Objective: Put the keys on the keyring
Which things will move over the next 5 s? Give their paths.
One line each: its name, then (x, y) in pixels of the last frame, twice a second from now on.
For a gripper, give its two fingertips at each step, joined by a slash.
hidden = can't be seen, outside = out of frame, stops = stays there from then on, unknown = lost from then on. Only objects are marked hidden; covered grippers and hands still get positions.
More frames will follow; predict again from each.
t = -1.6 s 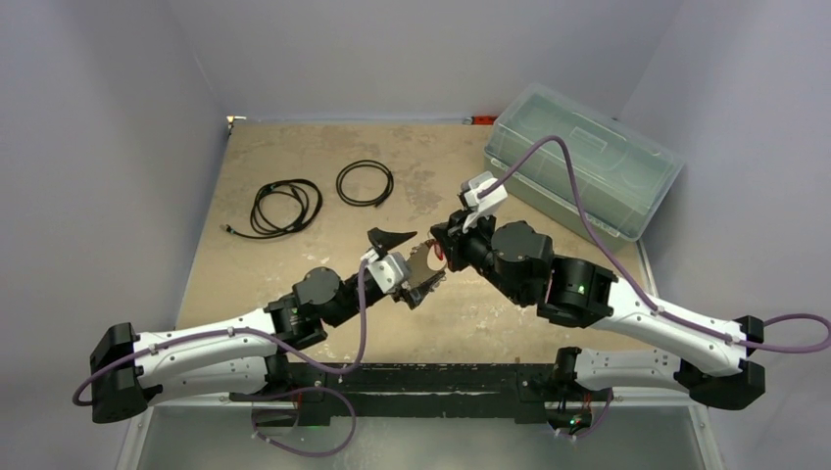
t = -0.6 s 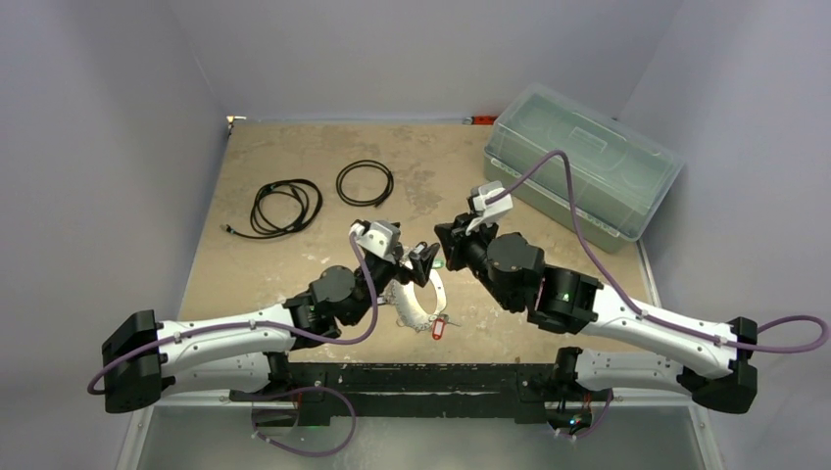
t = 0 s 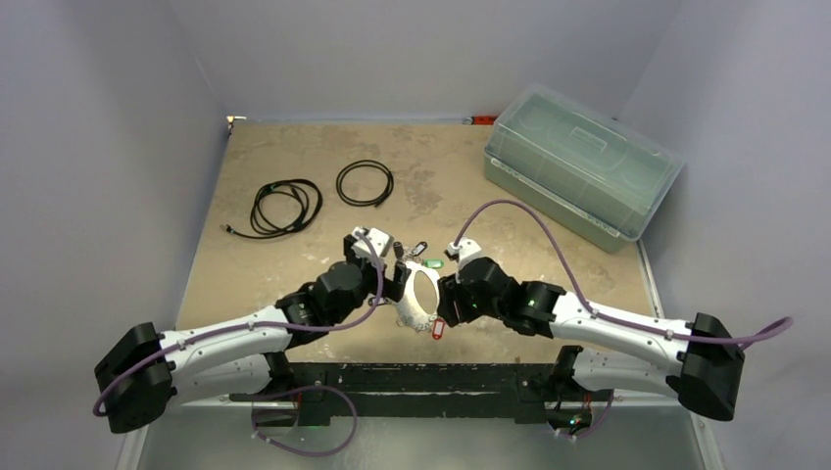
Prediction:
large metal keyring plate: (418, 297) (418, 297) (418, 297) (418, 297) (418, 297) (418, 297) (418, 298) (421, 304) (426, 309) (430, 313) (410, 316)
key with red tag: (440, 327) (440, 327) (440, 327) (440, 327) (440, 327) (440, 327) (440, 324) (442, 311) (443, 299) (440, 296) (421, 303)
robot's left gripper: (378, 251)/(410, 269) (381, 261)/(406, 276) (414, 289)/(429, 307) (432, 301)/(440, 314) (430, 304)/(437, 317) (428, 310)/(433, 320) (436, 312)/(437, 314) (436, 309)/(437, 311) (440, 294)/(440, 295) (436, 282)/(436, 284) (412, 295)/(413, 298)
robot's right gripper: (438, 310)/(456, 300) (433, 306)/(456, 296) (450, 272)/(483, 268) (458, 269)/(491, 265) (462, 272)/(495, 268) (463, 272)/(496, 268) (463, 273)/(495, 268) (462, 271)/(494, 266) (459, 267)/(486, 258) (456, 274)/(474, 251) (429, 300)/(434, 272)

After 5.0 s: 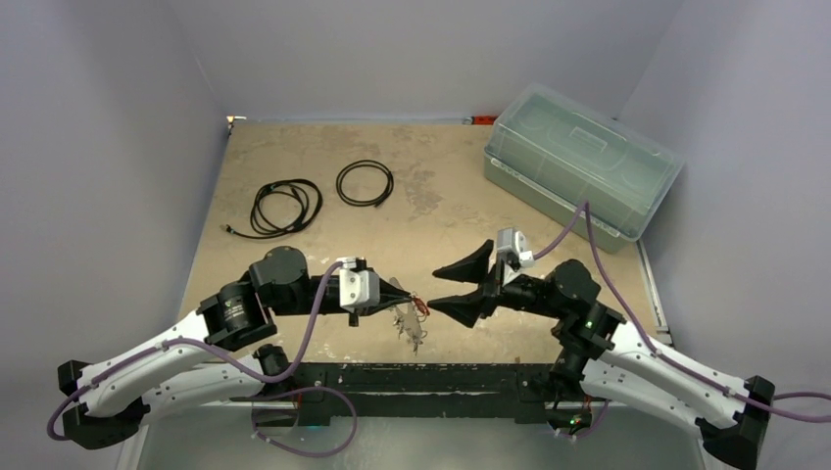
robot's right gripper: (427, 301)/(432, 274) (415, 322)/(414, 299) (416, 305)/(416, 305) (416, 307)/(416, 306) (414, 317)/(417, 294) (410, 311)/(411, 285) (402, 306)/(403, 297) (400, 303)/(401, 296) (403, 311)/(405, 286) (402, 301)/(403, 299) (403, 297)/(403, 297)

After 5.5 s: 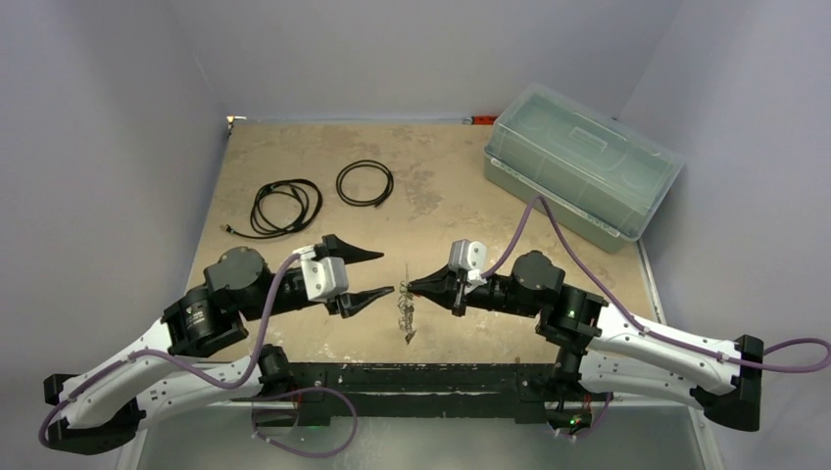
large metal keyring plate: (406, 305) (409, 307) (409, 314) (412, 317) (412, 317) (411, 317) (408, 315) (403, 313) (405, 312) (401, 314) (398, 321)
robot's left gripper: (387, 256)/(395, 287) (401, 273)/(402, 292) (410, 282)/(409, 296) (414, 293)/(413, 297) (417, 300)/(416, 303) (409, 293)/(409, 295) stops
robot's right gripper: (408, 285)/(408, 285) (411, 291)/(411, 291) (411, 295)/(411, 295) (414, 298)/(414, 298) (415, 306)/(417, 295) (421, 296)/(425, 279) (417, 293)/(417, 290) (409, 290)/(409, 290) (424, 289)/(430, 267) (407, 305)/(410, 284) (402, 296)/(404, 285)

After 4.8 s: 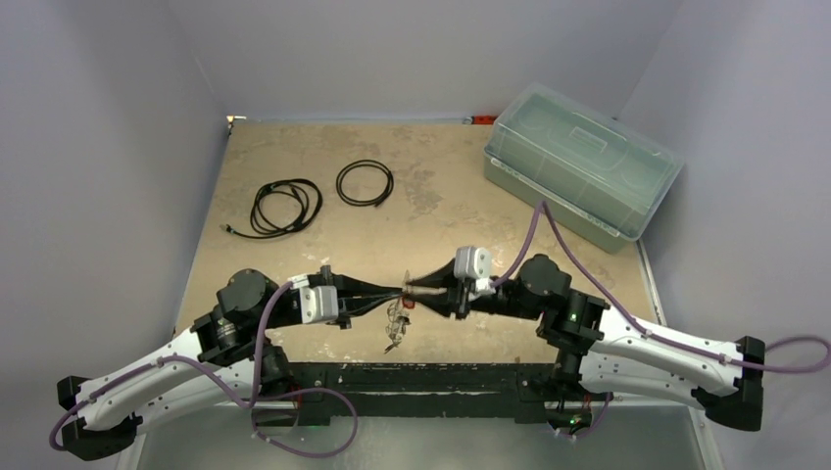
large metal keyring plate: (399, 316) (398, 331) stops
key with red tag: (408, 301) (411, 318) (412, 316) (413, 308) (414, 306) (415, 305) (417, 305) (418, 305) (418, 306) (418, 303) (418, 286)
robot's left gripper: (404, 289)/(405, 292) (406, 289)/(406, 291) (392, 247)/(408, 282) (337, 226)/(380, 248) (345, 252)/(384, 265) (350, 254)/(388, 266) (350, 253)/(387, 265) (346, 254)/(384, 266) (334, 245)/(373, 260) stops
robot's right gripper: (404, 292)/(406, 282) (401, 295)/(401, 295) (394, 295)/(411, 260) (402, 288)/(433, 264) (417, 301)/(436, 290) (418, 299)/(428, 293) (422, 295)/(422, 295) (417, 285)/(424, 280) (414, 297)/(424, 289) (417, 293)/(418, 293) (422, 273)/(422, 273)

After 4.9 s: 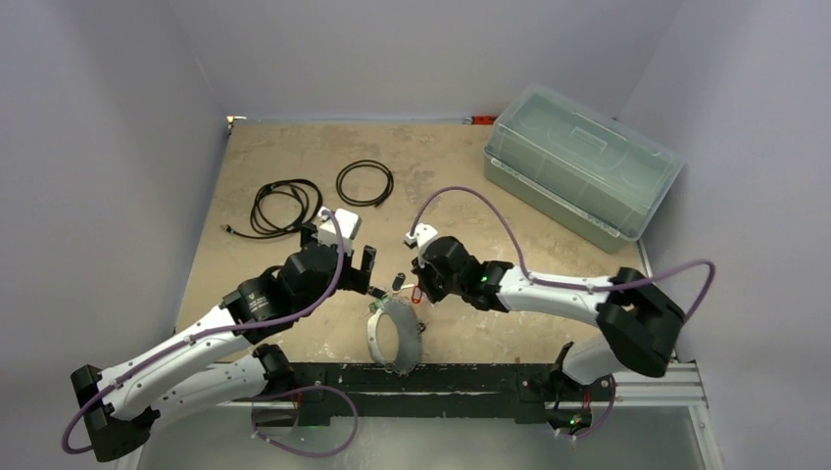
large metal keyring plate: (395, 335) (395, 335) (395, 335) (395, 335) (395, 335) (396, 328) (398, 317) (402, 309) (409, 310) stops
key with red tag: (417, 293) (422, 279) (429, 296) hidden hidden hidden hidden hidden hidden (432, 305) (431, 305)
robot's left gripper: (332, 245)/(371, 261) (347, 260)/(384, 273) (373, 289)/(402, 304) (373, 276)/(400, 293) (361, 269)/(389, 283) (362, 269)/(388, 283) (377, 246)/(397, 280) (391, 274)/(394, 307) (408, 268)/(415, 300) (407, 271)/(418, 303) (399, 280)/(401, 323)
robot's right gripper: (420, 285)/(420, 285) (429, 268)/(429, 268) (440, 292)/(440, 292) (424, 295)/(442, 285) (411, 322)/(419, 315) (415, 316)/(415, 316) (399, 290)/(399, 290) (406, 288)/(406, 288) stops

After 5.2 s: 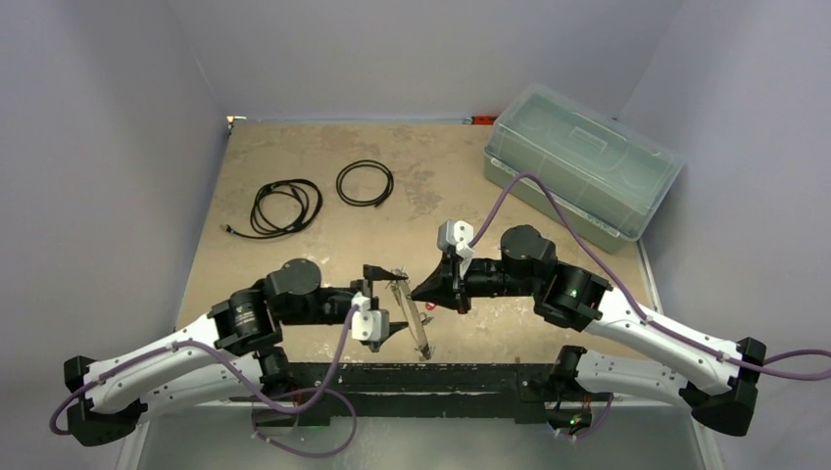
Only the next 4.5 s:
large metal keyring plate: (410, 314) (421, 312) (431, 310) (431, 305) (421, 295) (416, 293) (418, 296) (418, 300) (418, 309) (419, 310)
robot's left gripper: (410, 281)/(408, 323) (419, 297)/(417, 311) (419, 300)/(416, 315) (417, 306)/(416, 308) (408, 299)/(408, 301) (404, 297)/(404, 300) (404, 295)/(404, 298) (401, 296)/(401, 299) (399, 281)/(400, 309) (393, 260)/(396, 291)
robot's right gripper: (411, 293)/(411, 293) (413, 305)/(413, 305) (412, 305)/(412, 305) (411, 310)/(411, 298) (414, 307)/(419, 268) (407, 301)/(409, 279) (401, 300)/(402, 286) (400, 301)/(400, 293) (406, 297)/(406, 297) (404, 300)/(404, 299)

